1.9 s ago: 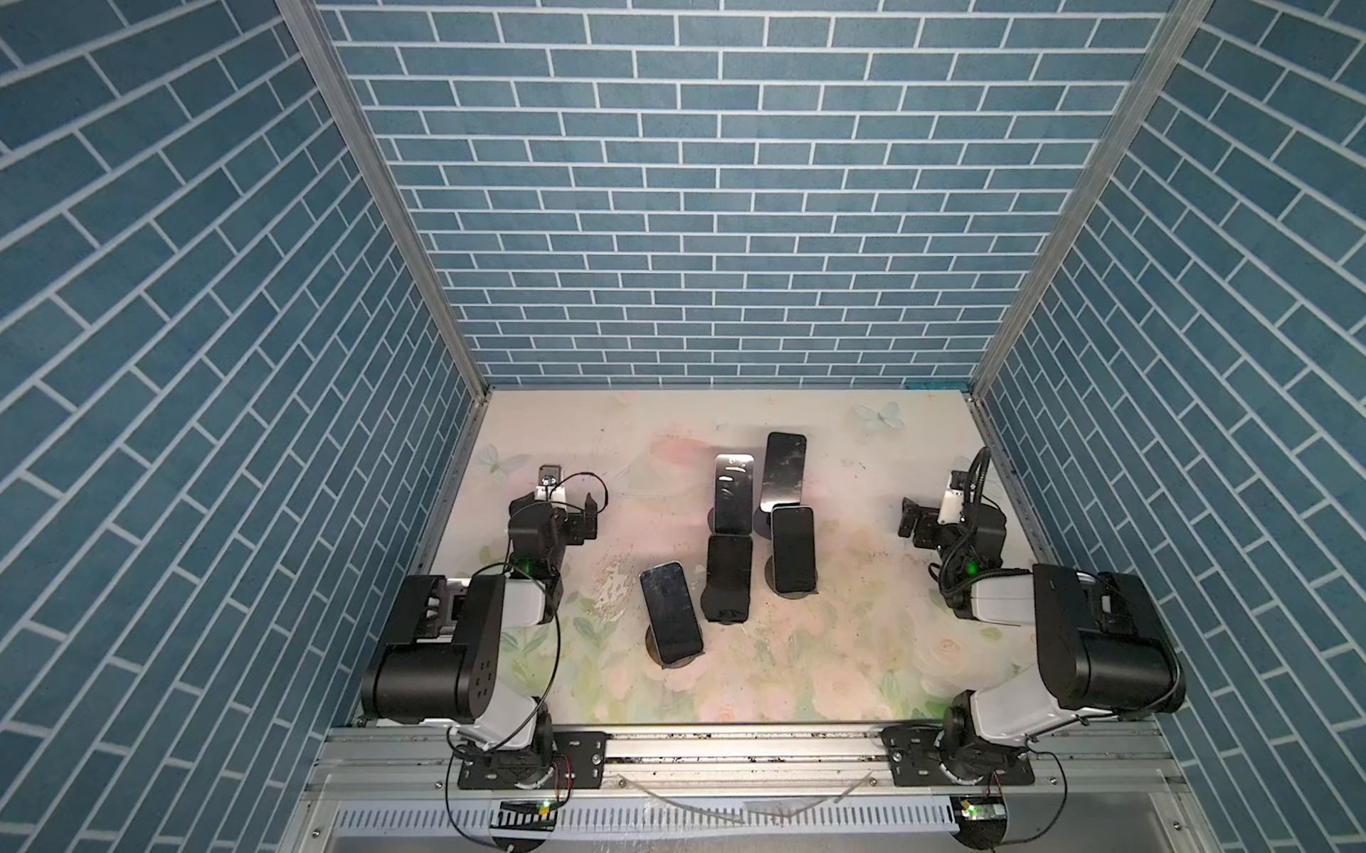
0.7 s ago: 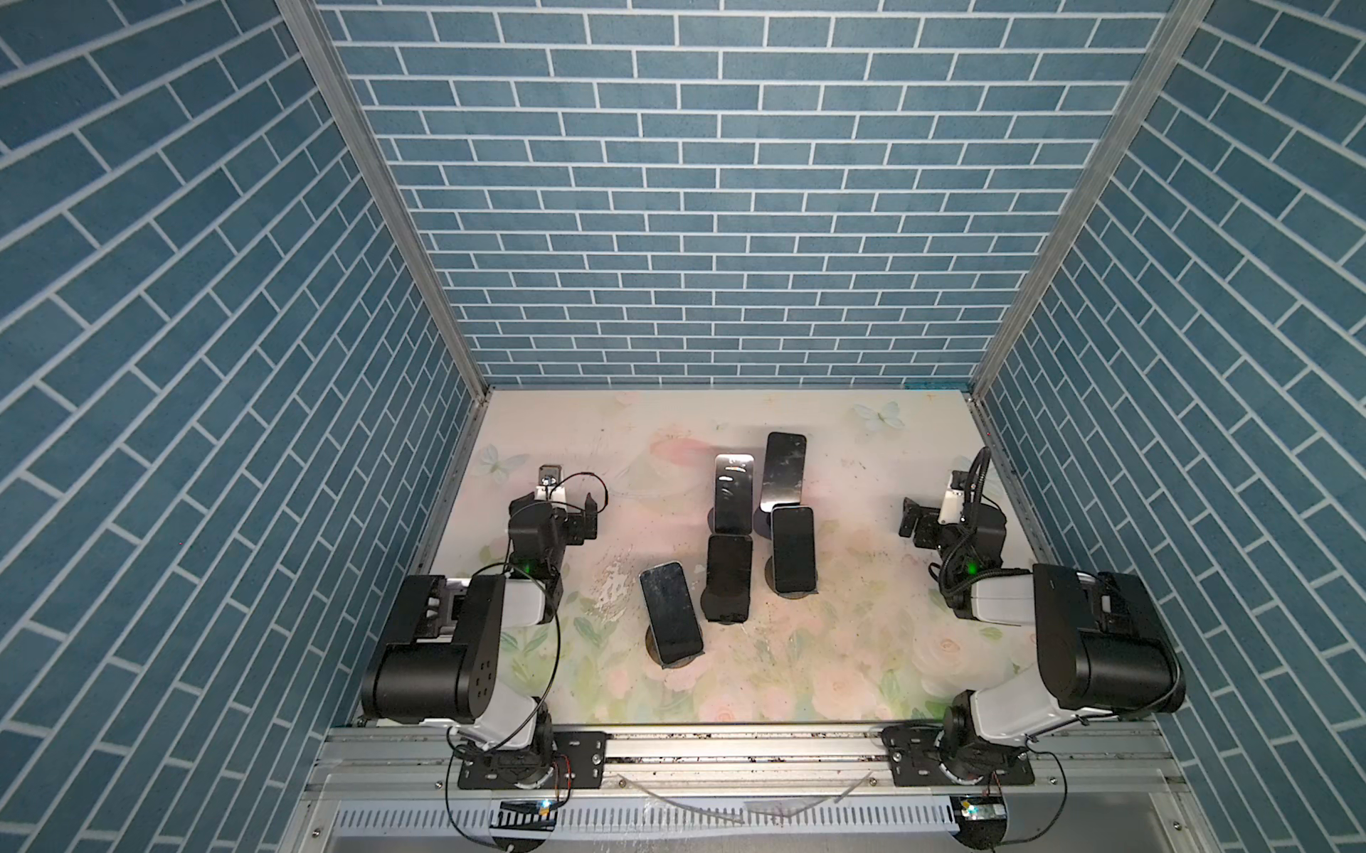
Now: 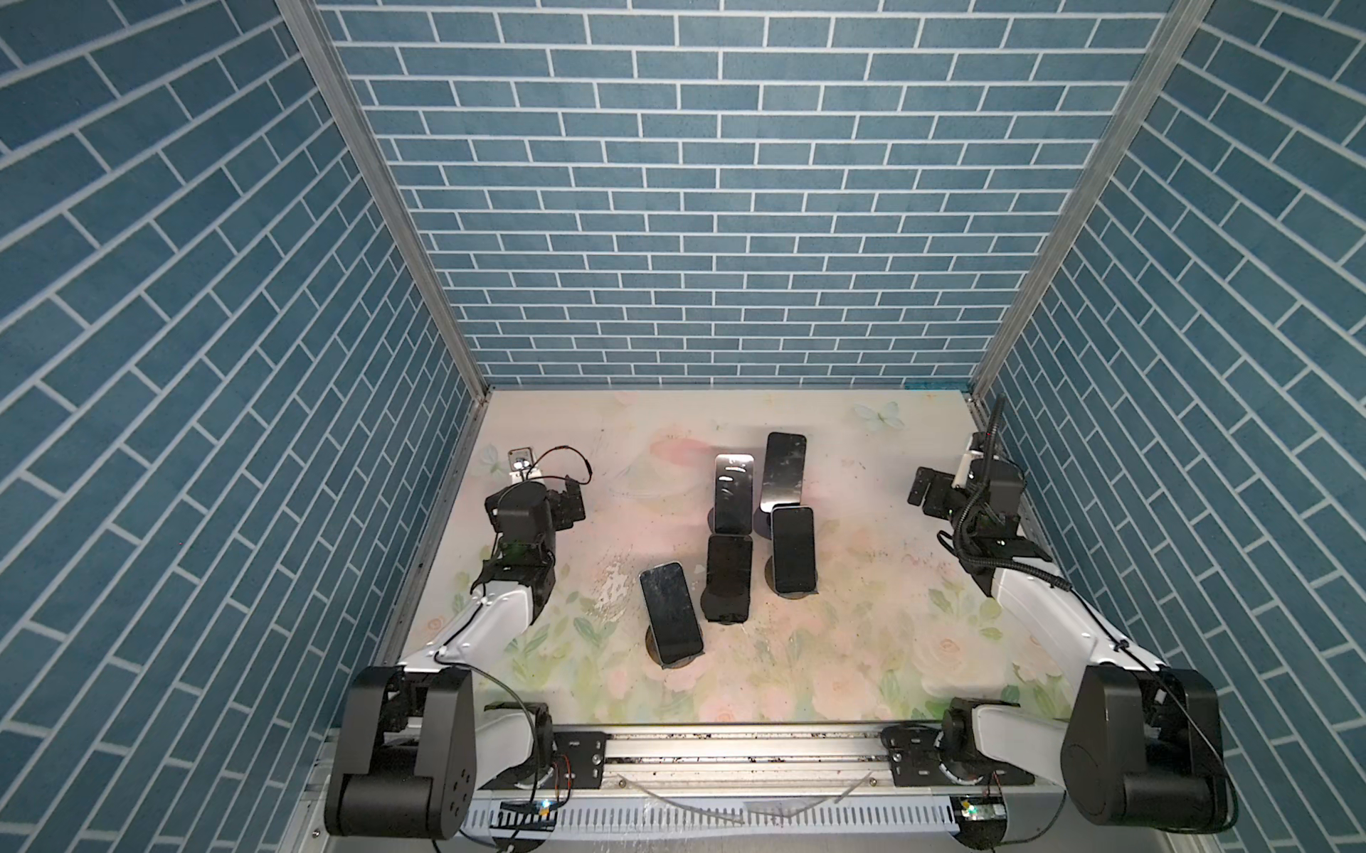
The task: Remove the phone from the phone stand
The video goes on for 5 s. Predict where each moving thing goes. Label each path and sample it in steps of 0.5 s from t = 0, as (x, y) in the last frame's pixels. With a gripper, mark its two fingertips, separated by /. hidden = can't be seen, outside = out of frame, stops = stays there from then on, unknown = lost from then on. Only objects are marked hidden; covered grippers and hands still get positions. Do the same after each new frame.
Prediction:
black smartphone: (794, 548) (794, 548) (794, 548) (794, 548) (794, 548) (794, 548) (796, 541) (840, 522) (865, 544) (854, 540) (841, 527)
robot's left gripper: (511, 489)/(568, 479) (555, 490)/(611, 482) (579, 498)/(634, 490) stops
robot's right gripper: (918, 471)/(972, 483) (879, 500)/(934, 511) (843, 523)/(897, 530) (790, 549)/(842, 545) (765, 541)/(816, 535) (771, 542)/(810, 537) (772, 537)/(810, 533) (816, 504)/(858, 505) (859, 530)/(900, 535) (836, 540)/(873, 540) (821, 520)/(856, 521)

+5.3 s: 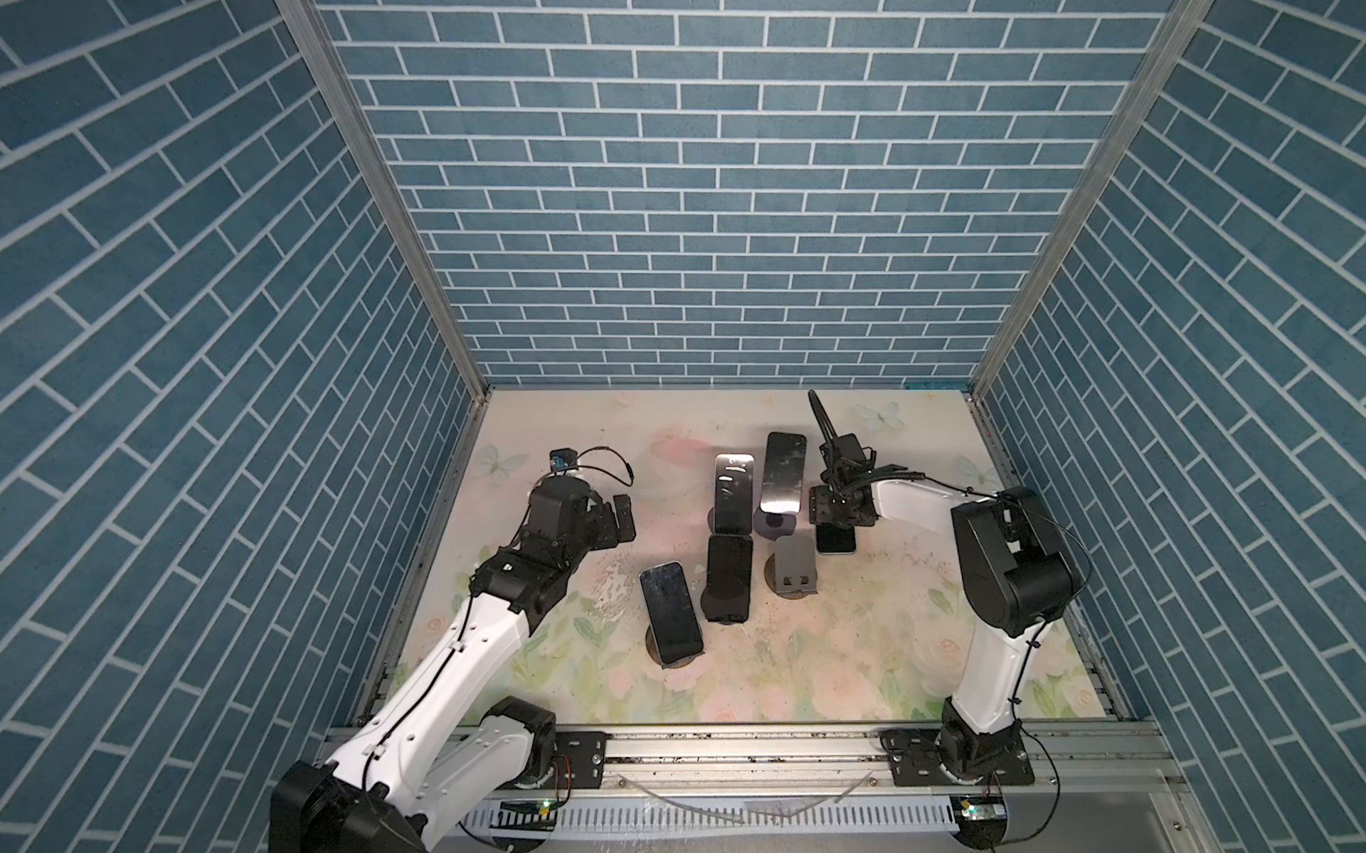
grey phone stand with round base: (792, 565) (792, 565) (792, 565) (792, 565) (792, 565) (792, 565) (792, 565) (792, 565) (816, 558) (856, 545) (896, 533)
robot's right gripper: (815, 511)/(848, 512) (813, 509)/(847, 510) (812, 509)/(849, 510) (818, 501)/(856, 502) (806, 492)/(852, 493) (771, 532)/(819, 528) (767, 548)/(811, 544) (773, 551)/(809, 548) (783, 539)/(820, 537) (858, 514)/(896, 520) (883, 515)/(921, 521)

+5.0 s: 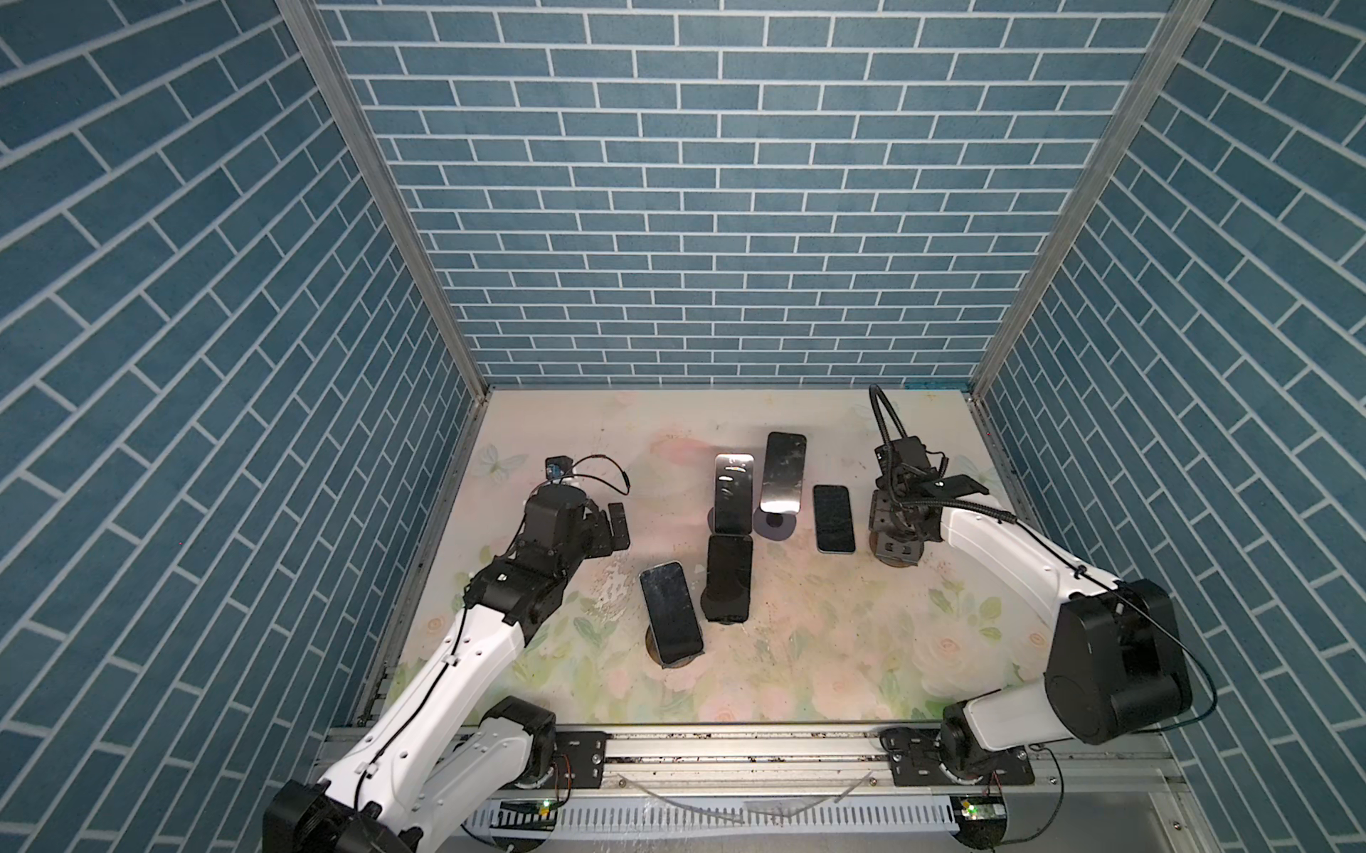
robot's left gripper: (565, 515)/(623, 508) (558, 516)/(617, 508) (558, 518)/(616, 510) (561, 519)/(619, 511) (567, 516)/(623, 507) (560, 536)/(618, 522) (589, 557)/(652, 546) (612, 571)/(673, 555) (633, 582)/(692, 566) (639, 589)/(693, 574) (643, 594)/(687, 581)
robot's right gripper: (883, 515)/(921, 521) (878, 502)/(914, 508) (872, 502)/(918, 509) (882, 482)/(929, 492) (865, 478)/(918, 489) (825, 496)/(876, 501) (818, 511)/(868, 516) (816, 517)/(865, 520) (817, 527)/(865, 529) stops

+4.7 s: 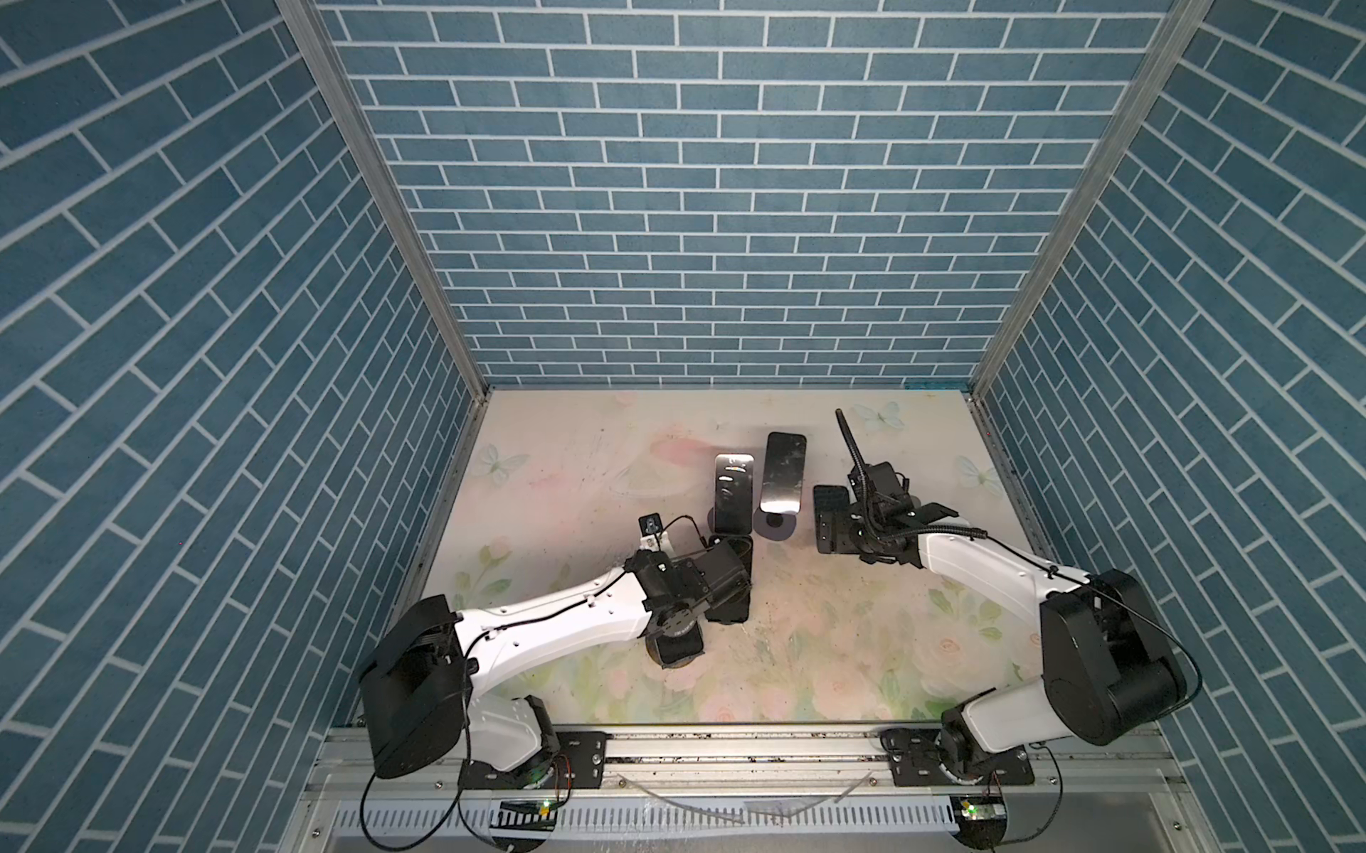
dark blue smartphone: (670, 612) (670, 612) (666, 594) hidden (598, 559) (617, 552) (632, 549) stops
robot's left gripper: (640, 594)/(690, 579) (645, 594)/(687, 581) (642, 568)/(687, 562) (576, 528)/(624, 518) (556, 540)/(600, 529) (599, 529)/(639, 525) (615, 533)/(653, 529) (619, 534)/(656, 531) (619, 532)/(656, 530) (614, 532)/(657, 530) (604, 525)/(650, 520)

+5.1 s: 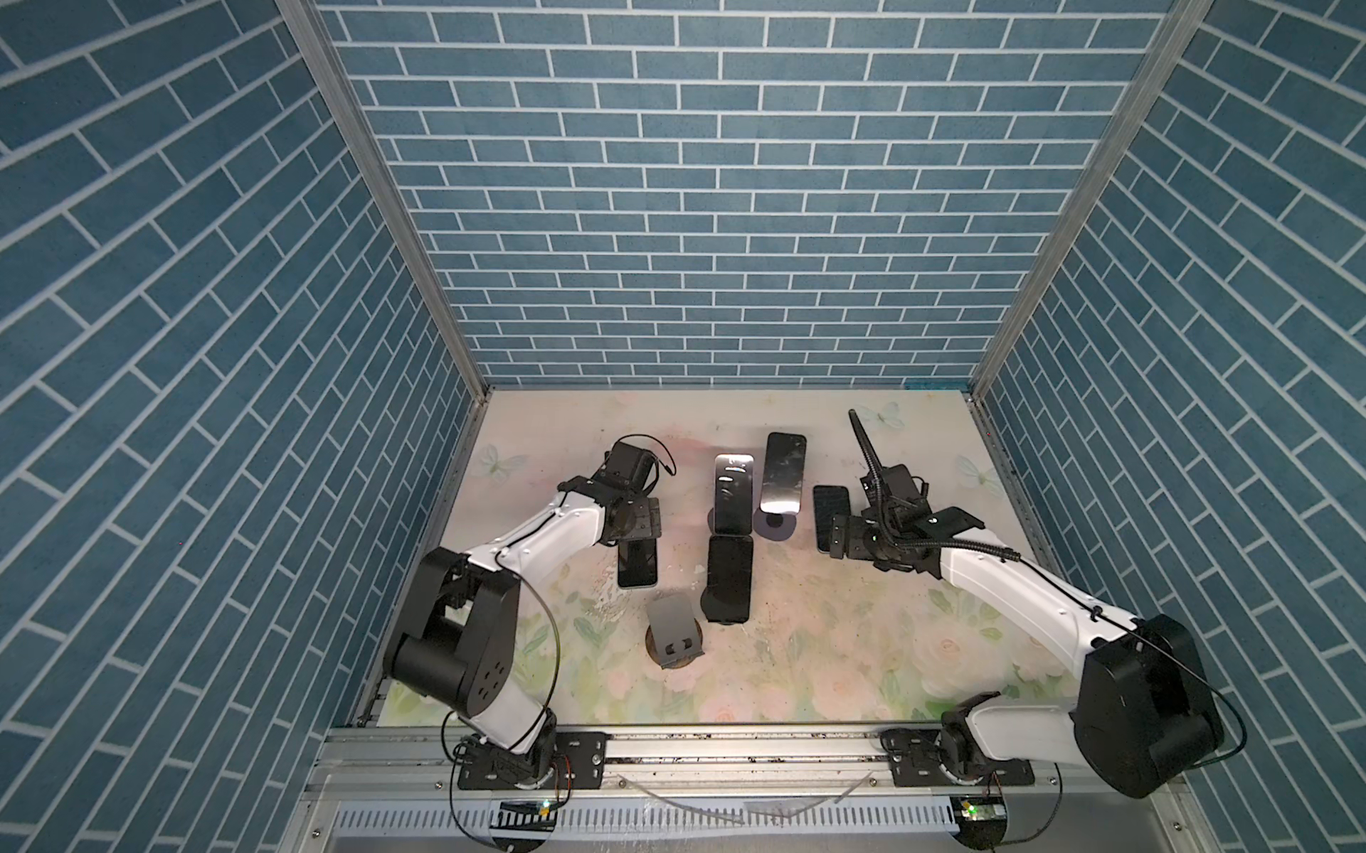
grey phone stand with round base: (675, 631) (675, 631) (675, 631) (675, 631) (675, 631) (675, 631) (675, 631) (675, 631) (675, 635) (708, 645) (769, 614)
robot's left gripper: (602, 528)/(648, 522) (584, 549)/(633, 540) (579, 546)/(628, 535) (547, 555)/(601, 538) (516, 576)/(573, 554) (501, 592)/(558, 565) (490, 599)/(547, 569) (488, 601)/(545, 570) (490, 600)/(547, 570) (514, 585)/(571, 560) (538, 566)/(594, 545)
robot's right gripper: (831, 538)/(882, 544) (824, 537)/(875, 543) (791, 531)/(842, 527) (707, 560)/(757, 535) (648, 616)/(695, 579) (638, 623)/(686, 589) (630, 625)/(675, 596) (641, 625)/(675, 604) (639, 624)/(673, 601) (670, 640)/(703, 615) (736, 602)/(774, 586)

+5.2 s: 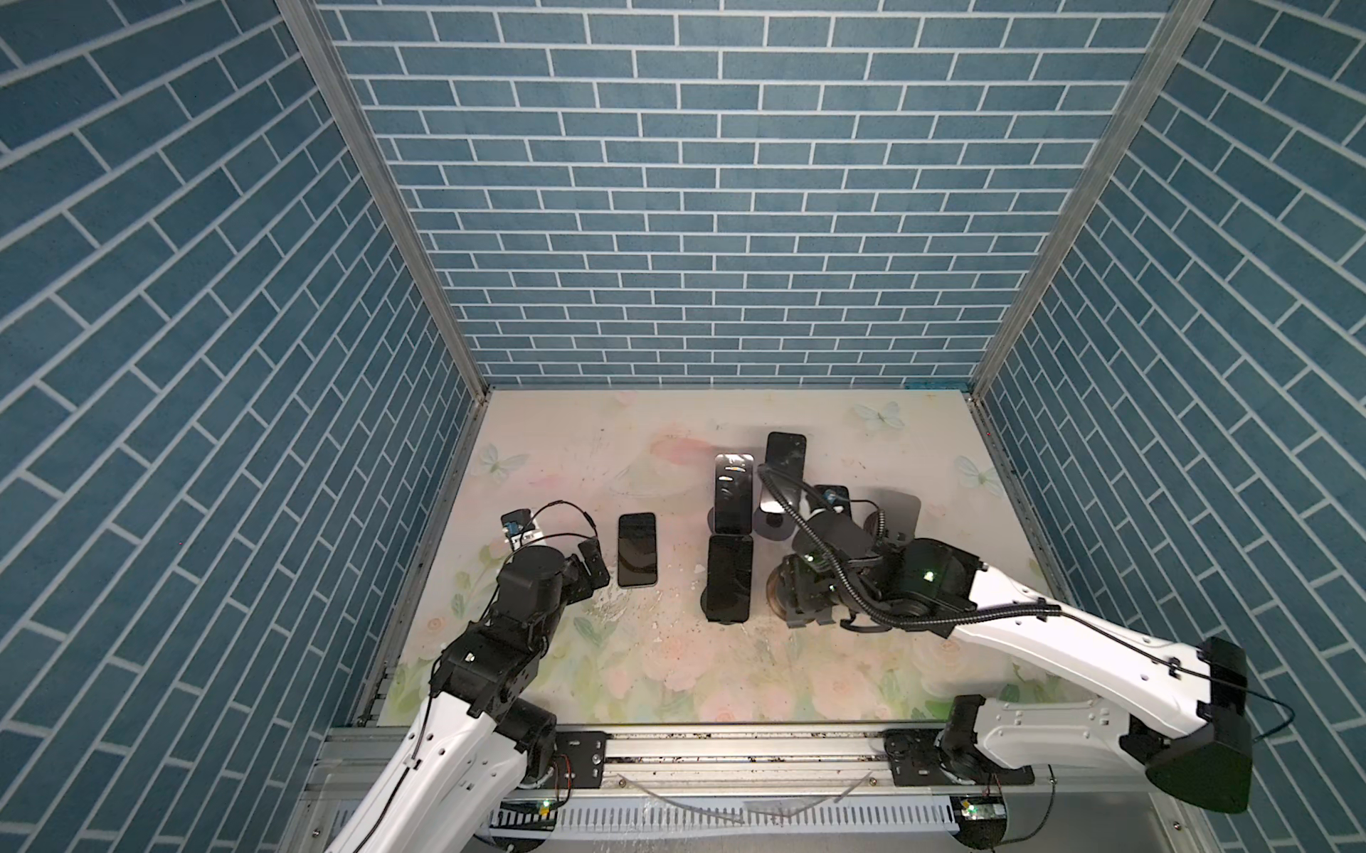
grey phone stand with round base: (800, 591) (860, 559) (890, 566) (906, 577) stops
robot's left gripper: (541, 560)/(597, 541) (548, 553)/(605, 538) (547, 549)/(604, 535) (548, 548)/(605, 535) (547, 547)/(605, 534) (548, 546)/(606, 532) (558, 543)/(615, 531) (586, 551)/(643, 544) (646, 550)/(704, 556) (692, 544)/(750, 557) (712, 540)/(769, 552)
robot's right gripper: (782, 572)/(821, 565) (848, 534)/(889, 540) (874, 538)/(913, 547) (893, 558)/(931, 572) (893, 548)/(933, 563) (892, 538)/(947, 557) (885, 518)/(939, 538) (868, 514)/(920, 533) (866, 521)/(917, 539) (868, 526)/(919, 544) (869, 533)/(921, 549)

